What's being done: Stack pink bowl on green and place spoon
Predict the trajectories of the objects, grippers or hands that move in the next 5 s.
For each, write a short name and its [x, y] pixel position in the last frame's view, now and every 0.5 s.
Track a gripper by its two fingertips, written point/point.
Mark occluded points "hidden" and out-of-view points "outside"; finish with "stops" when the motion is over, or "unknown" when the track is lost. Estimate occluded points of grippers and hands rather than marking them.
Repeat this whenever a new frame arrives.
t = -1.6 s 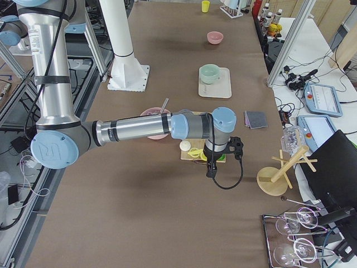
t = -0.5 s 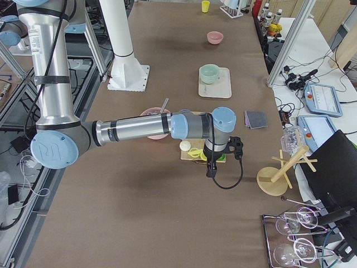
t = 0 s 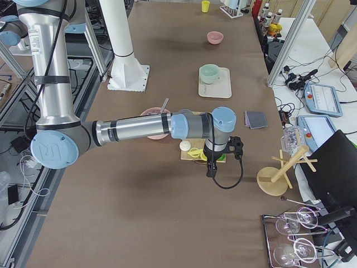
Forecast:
robot's left gripper: outside outside outside outside outside outside outside outside outside [213, 4]/[211, 9] [213, 25]/[212, 29]
robot's right gripper: [208, 157]/[209, 175] [208, 157]/[209, 175] [208, 157]/[209, 175] [208, 157]/[209, 175] [208, 156]/[210, 174] [208, 156]/[209, 174] [208, 156]/[209, 174] [209, 152]/[211, 170] [212, 146]/[216, 163] stops

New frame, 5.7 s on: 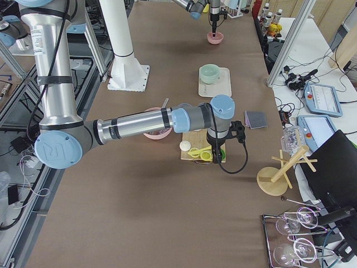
small pink bowl: [215, 37] [218, 33] [221, 31] [224, 30] [226, 28] [226, 28] [226, 28] [226, 28] [226, 28] [226, 30] [226, 33]
white spoon: [201, 127] [201, 127] [201, 127] [201, 127] [201, 127] [201, 127] [201, 127] [201, 127] [201, 127] [203, 125] [207, 121]
robot's left gripper: [211, 34]/[211, 36] [214, 31]/[214, 31] [220, 26]/[220, 26] stops
robot's right gripper: [212, 143]/[215, 160] [213, 134]/[216, 151] [213, 117]/[215, 133] [207, 110]/[211, 123] [203, 115]/[209, 126] [203, 121]/[209, 131] [207, 119]/[211, 126] [207, 120]/[211, 128] [207, 122]/[211, 128] [208, 126]/[209, 128] [211, 121]/[212, 123]

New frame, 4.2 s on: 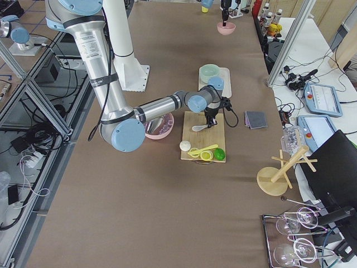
small pink bowl: [226, 28] [226, 32] [226, 35] [224, 41] [220, 51] [215, 60] [212, 64] [210, 65] [208, 65] stops
white spoon: [201, 127] [205, 123] [209, 119] [212, 115] [213, 112] [215, 109] [215, 107] [214, 107] [214, 106] [214, 103] [215, 101]
robot's left gripper: [221, 25]/[221, 25] [221, 25]/[221, 25] [222, 26]/[222, 26] [220, 41]/[220, 41] [214, 56]/[214, 56] [209, 61]/[210, 61] [208, 62]/[208, 62] [205, 63]/[205, 63] stops
robot's right gripper: [208, 125]/[209, 128] [209, 125]/[211, 127] [214, 117]/[215, 119] [221, 112]/[222, 115] [224, 109]/[224, 111] [224, 107]/[224, 109] [222, 105]/[223, 108] [222, 105]/[223, 107] [222, 104]/[222, 106] stops

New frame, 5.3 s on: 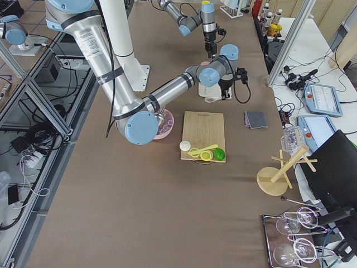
white spoon: [215, 99] [212, 81] [211, 73] [211, 69] [215, 71] stops
robot's left gripper: [207, 59]/[210, 61] [216, 42]/[222, 44] [218, 34]/[224, 35] [219, 34]/[225, 35] [219, 33]/[225, 34] [224, 21]/[227, 23] [223, 5]/[222, 11] outside outside stops
robot's right gripper: [223, 98]/[223, 100] [220, 79]/[220, 81] [218, 64]/[218, 67] [219, 65]/[219, 68] [221, 61]/[221, 70] [233, 73]/[234, 84] [231, 101]/[237, 111] [223, 133]/[230, 146] [217, 151]/[221, 169] [207, 166]/[209, 186] [197, 176]/[198, 196]

